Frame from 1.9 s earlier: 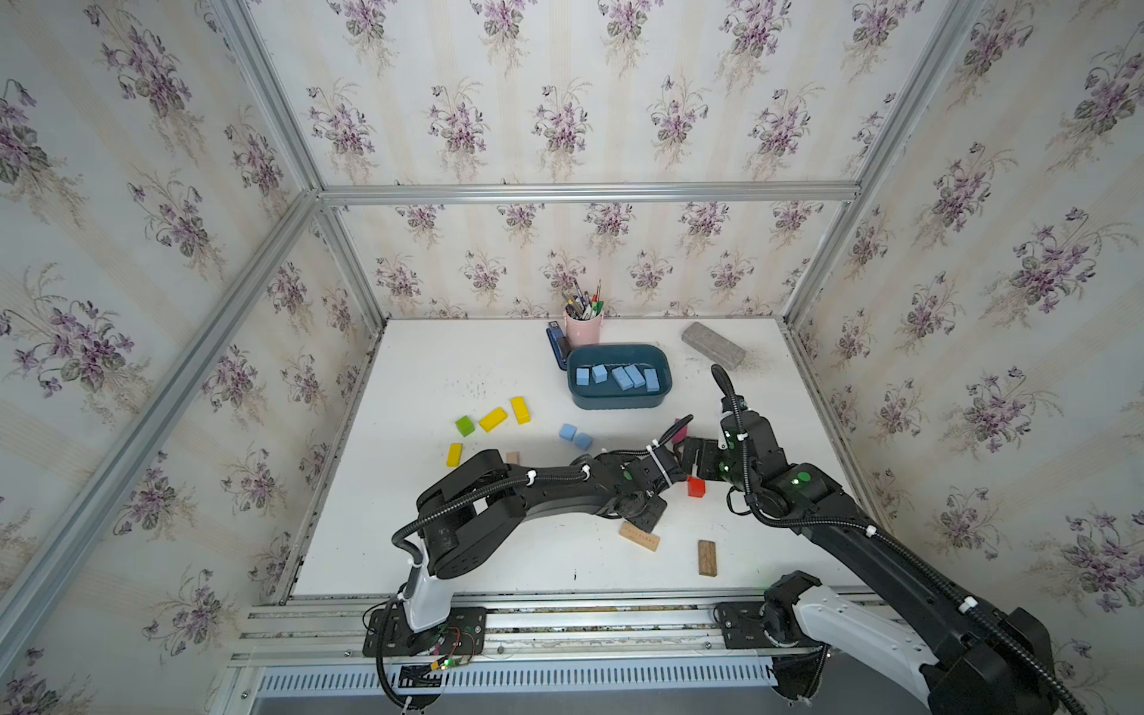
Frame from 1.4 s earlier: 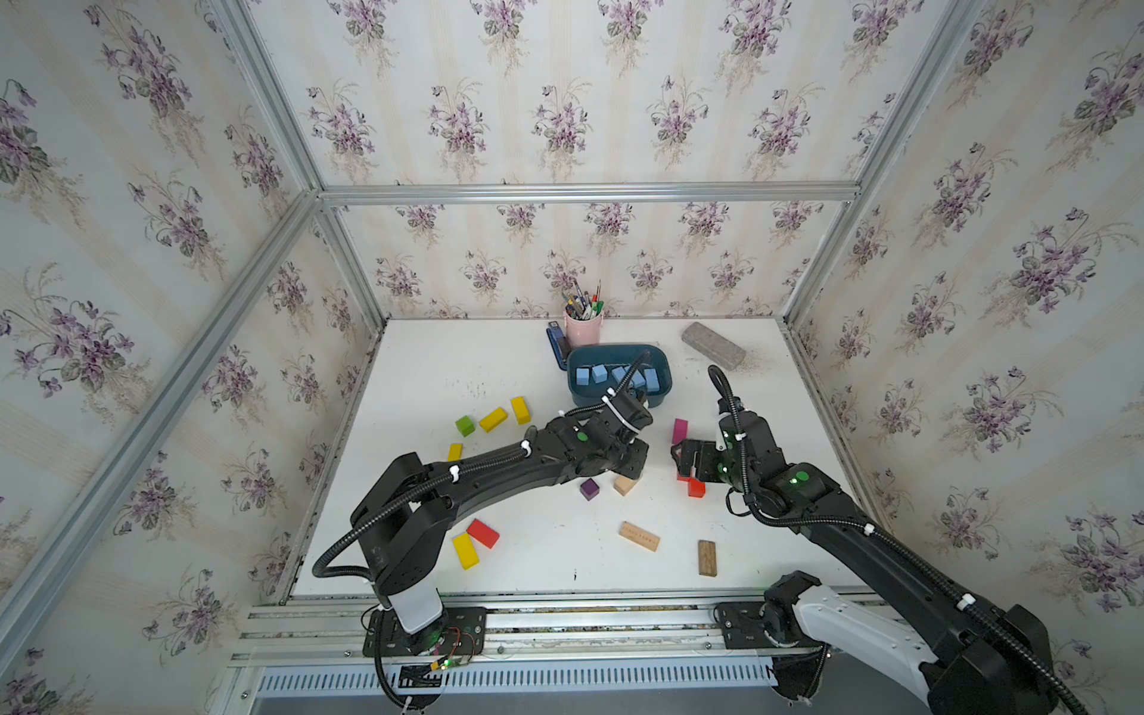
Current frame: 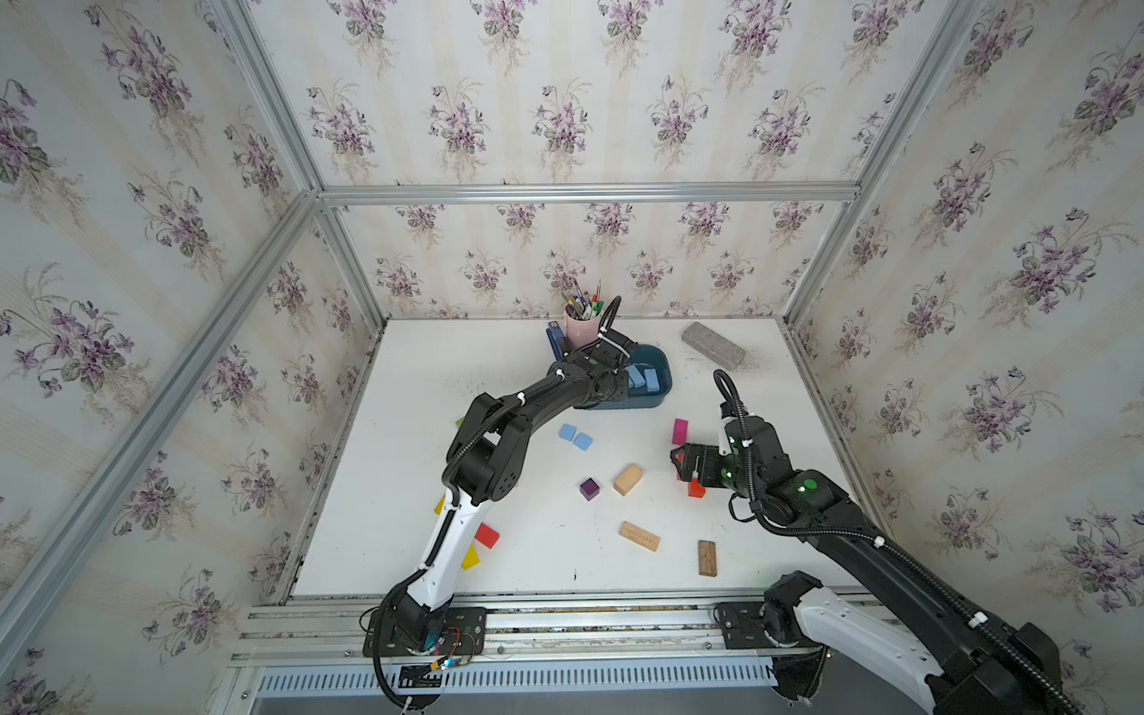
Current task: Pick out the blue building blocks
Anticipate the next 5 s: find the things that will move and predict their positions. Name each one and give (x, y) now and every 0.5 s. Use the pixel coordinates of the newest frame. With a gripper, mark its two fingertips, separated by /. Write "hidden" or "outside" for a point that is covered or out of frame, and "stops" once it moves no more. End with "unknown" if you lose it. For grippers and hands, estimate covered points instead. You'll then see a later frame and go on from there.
left gripper: (615, 397)/(626, 390) (618, 397)/(631, 390) (593, 419)/(609, 415) (572, 432)/(591, 431) (561, 435)/(580, 437) (560, 436)/(576, 439) (561, 436)/(576, 440) (570, 416)/(584, 415) (600, 390)/(613, 383) (616, 389)/(627, 379) (627, 389)/(635, 376)

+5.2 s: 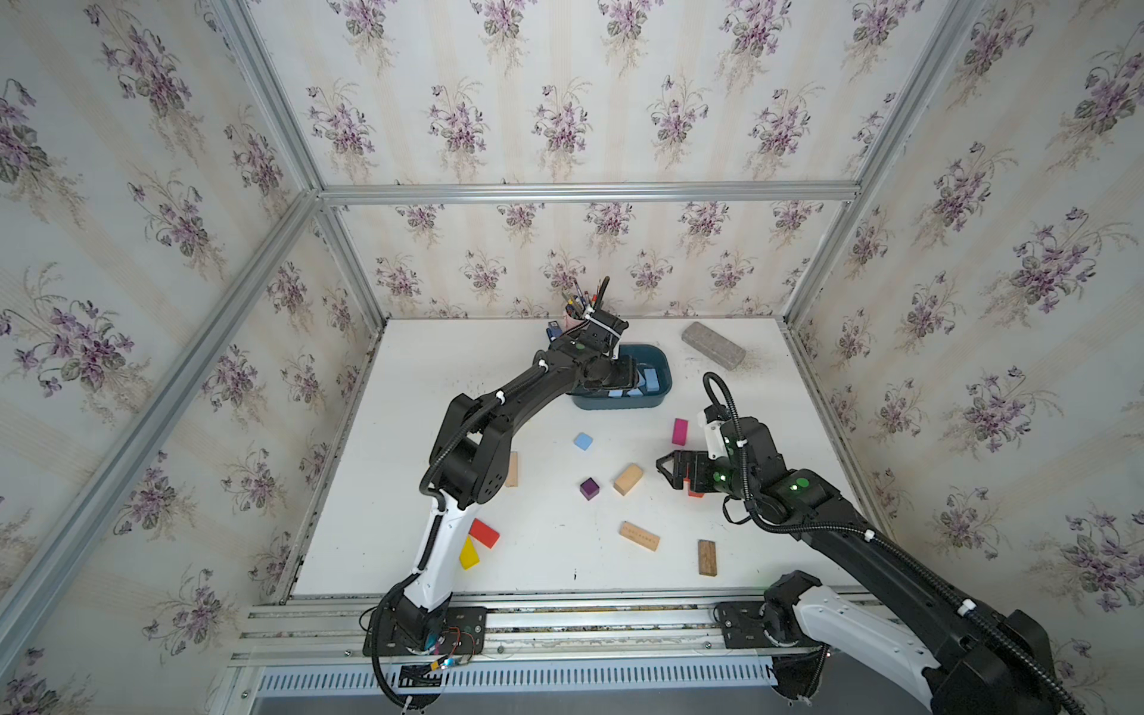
left gripper: (631, 390)/(638, 375) (602, 415)/(608, 390) (561, 480)/(576, 448) (544, 508)/(565, 471) (540, 514)/(562, 475) (542, 511)/(564, 473) stops
right gripper: (656, 461)/(672, 488) (639, 457)/(658, 482) (602, 451)/(617, 473) (576, 440)/(587, 462) (573, 435)/(585, 454) (575, 436)/(586, 454) (575, 432)/(587, 450) (586, 404)/(596, 421) (612, 382)/(619, 397) (629, 379)/(634, 393) (630, 377)/(635, 393)

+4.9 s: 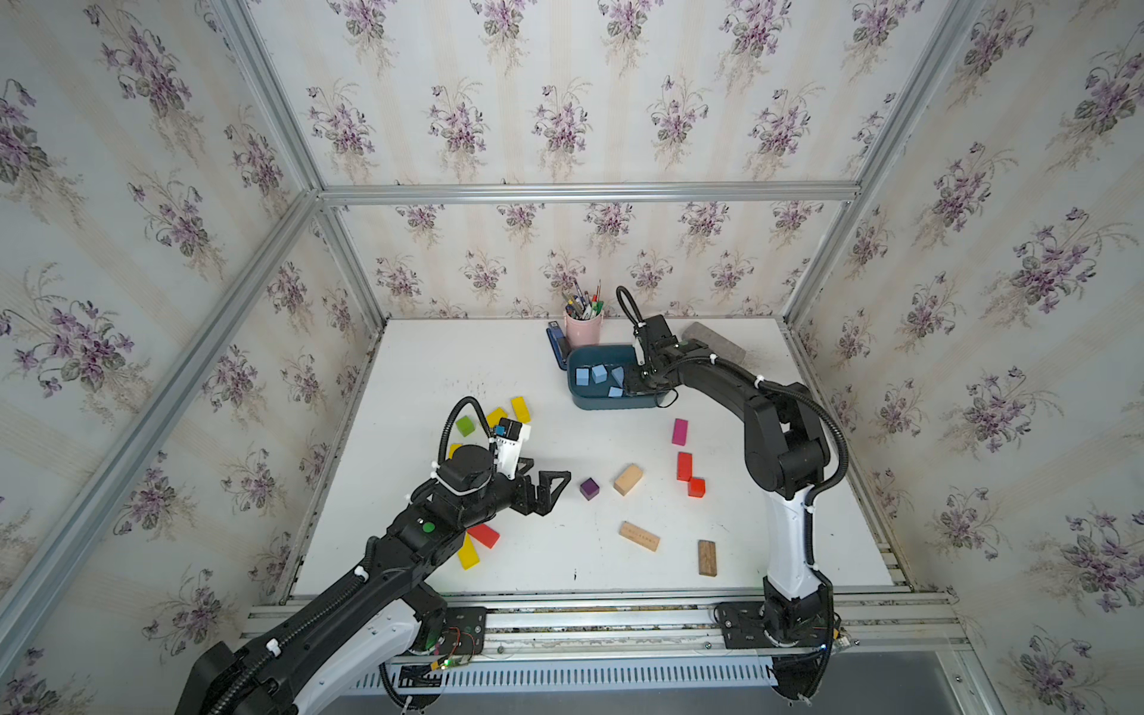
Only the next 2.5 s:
left gripper: (545, 511)/(572, 474) (538, 488)/(552, 445) (510, 459)/(513, 425) (491, 452)/(493, 420) stops
right gripper: (627, 379)/(633, 393) (638, 368)/(645, 393) (697, 413)/(697, 449) (722, 421)/(717, 453) (717, 407)/(715, 441) (719, 405)/(715, 439)

